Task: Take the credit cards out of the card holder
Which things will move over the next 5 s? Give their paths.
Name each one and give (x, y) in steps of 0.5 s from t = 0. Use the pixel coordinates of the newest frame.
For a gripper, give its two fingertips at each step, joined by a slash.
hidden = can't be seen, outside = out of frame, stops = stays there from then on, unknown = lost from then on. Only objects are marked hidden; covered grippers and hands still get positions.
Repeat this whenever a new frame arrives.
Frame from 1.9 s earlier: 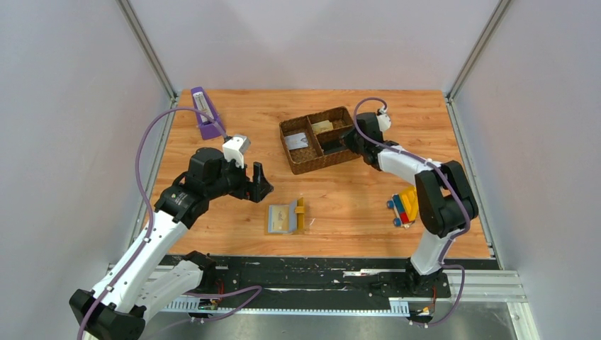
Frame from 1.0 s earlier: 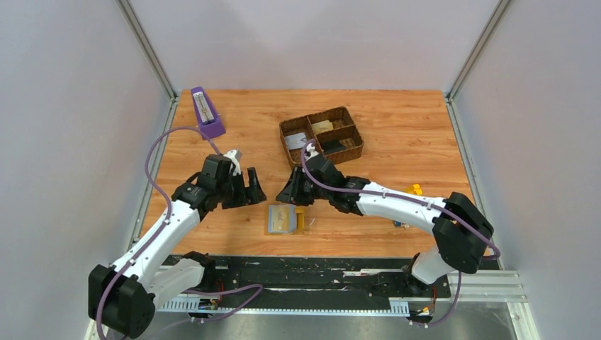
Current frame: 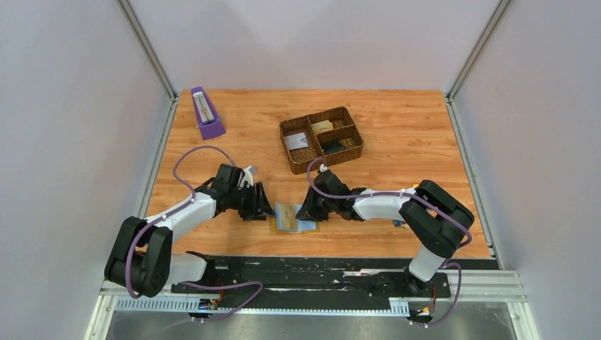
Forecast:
robot's left gripper: (266, 218)/(275, 214) (268, 215)/(279, 212) (277, 213)/(279, 213) (277, 217)/(278, 216) (277, 217)/(278, 217) stops

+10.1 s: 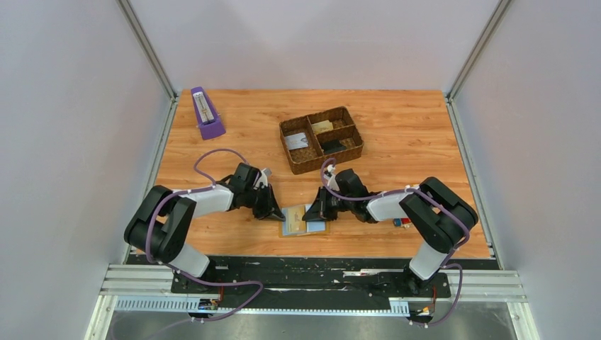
gold credit card: (297, 220) (302, 218) (305, 217) (309, 217) (309, 216) (306, 220) (309, 218) (316, 213) (321, 196) (318, 186) (314, 186)
robot's left gripper: (284, 219)/(284, 219) (284, 219)/(285, 218) (284, 219)/(285, 219) (282, 220)/(282, 220) (279, 219)/(282, 218) (289, 212)/(292, 210) (293, 219)/(294, 218) (292, 219)/(293, 219) (286, 215)/(294, 212) (299, 186)/(305, 182) (303, 186)/(307, 182)
robot's right gripper: (303, 217)/(304, 218) (308, 216)/(309, 216) (311, 214)/(311, 215) (314, 215)/(315, 215) (317, 210)/(318, 211) (310, 218)/(310, 218) (310, 218)/(311, 218) (321, 212)/(321, 212) (326, 198)/(327, 199) (324, 186)/(325, 187) (320, 186)/(321, 187)

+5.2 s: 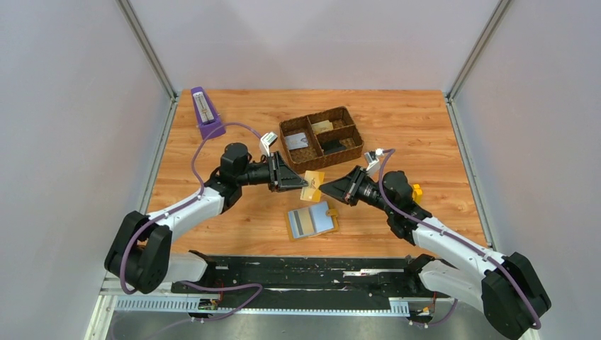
gold credit card: (313, 186) (312, 191) (309, 201) (307, 208) (312, 198) (322, 169) (330, 129) (324, 122) stops
robot's left gripper: (306, 185)/(308, 183) (309, 187)/(309, 187) (305, 203)/(305, 203) (304, 205)/(304, 205) (303, 206)/(304, 204) (288, 195)/(301, 195) (245, 188)/(268, 187) stops
robot's right gripper: (319, 187)/(320, 187) (318, 188)/(321, 189) (323, 182)/(327, 181) (317, 198)/(320, 197) (317, 200)/(317, 200) (334, 161)/(334, 161) (341, 118)/(341, 119) (334, 117)/(335, 117) (331, 117)/(332, 117) stops

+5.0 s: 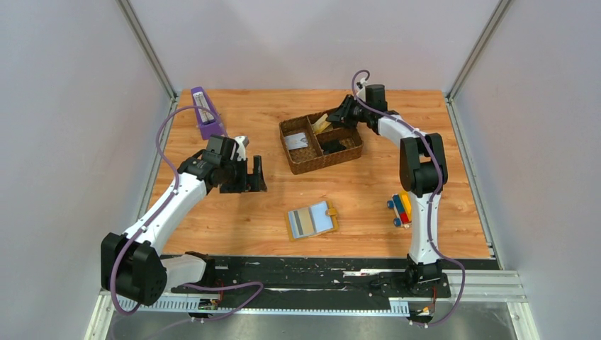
robot's left gripper: (242, 190)/(265, 189) (244, 190)/(267, 189) (250, 194)/(271, 192) (244, 191)/(266, 189) (239, 191)/(261, 187) (239, 191)/(261, 187) (239, 192)/(261, 188) (239, 193)/(261, 189) (252, 199)/(270, 195) (267, 208)/(280, 204) (273, 212)/(282, 208)
robot's right gripper: (328, 119)/(331, 121) (330, 117)/(336, 121) (331, 119)/(339, 123) (299, 182)/(312, 183) (288, 223)/(307, 220) (294, 225)/(305, 223) (294, 224)/(310, 221) (295, 224)/(311, 221) (297, 222)/(309, 220) (305, 220)/(306, 220) (307, 217)/(308, 217)

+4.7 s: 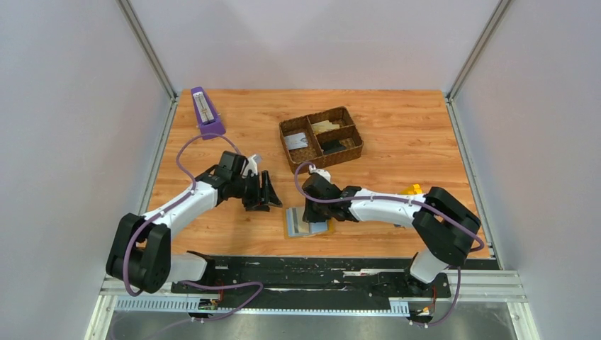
gold credit card: hidden hidden hidden (312, 220) (316, 221) (316, 221) (316, 221) (316, 221) (315, 220) (304, 218) (296, 211)
robot's left gripper: (270, 209)/(282, 205) (283, 212)/(286, 210) (295, 216)/(296, 215) (309, 214)/(311, 214) (304, 215)/(307, 214) (302, 216)/(306, 215) (302, 216)/(307, 214) (305, 215)/(309, 214) (308, 216)/(308, 216) (297, 214)/(297, 214) (288, 206)/(288, 206)
robot's right gripper: (304, 218)/(305, 218) (306, 214)/(307, 214) (304, 215)/(307, 215) (315, 210)/(320, 210) (317, 208)/(320, 209) (320, 215)/(323, 216) (324, 220)/(326, 220) (323, 220)/(325, 221) (323, 220)/(325, 221) (323, 219)/(325, 220) (320, 214)/(325, 215)

